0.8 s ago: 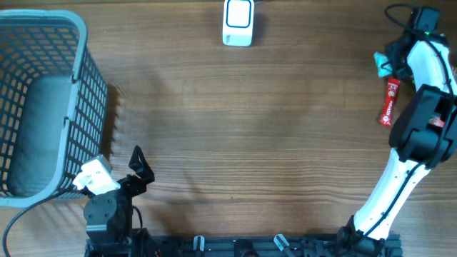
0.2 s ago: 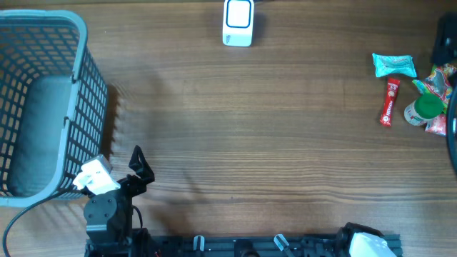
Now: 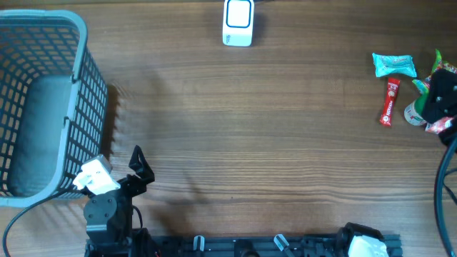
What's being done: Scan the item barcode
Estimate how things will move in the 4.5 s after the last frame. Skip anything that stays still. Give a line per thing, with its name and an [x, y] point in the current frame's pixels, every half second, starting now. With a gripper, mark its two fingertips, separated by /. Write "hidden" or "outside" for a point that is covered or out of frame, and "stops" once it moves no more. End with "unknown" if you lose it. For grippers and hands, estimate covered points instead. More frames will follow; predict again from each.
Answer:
robot's left gripper: [105, 163]/[138, 148] [105, 163]/[138, 148] [105, 163]/[138, 148] [105, 163]/[138, 148] [105, 163]/[138, 148] [114, 142]/[149, 135] [121, 137]/[159, 137] stops
robot's right gripper: [440, 71]/outside [374, 113]/[425, 107] [353, 123]/[390, 122] [332, 130]/[368, 131] stops

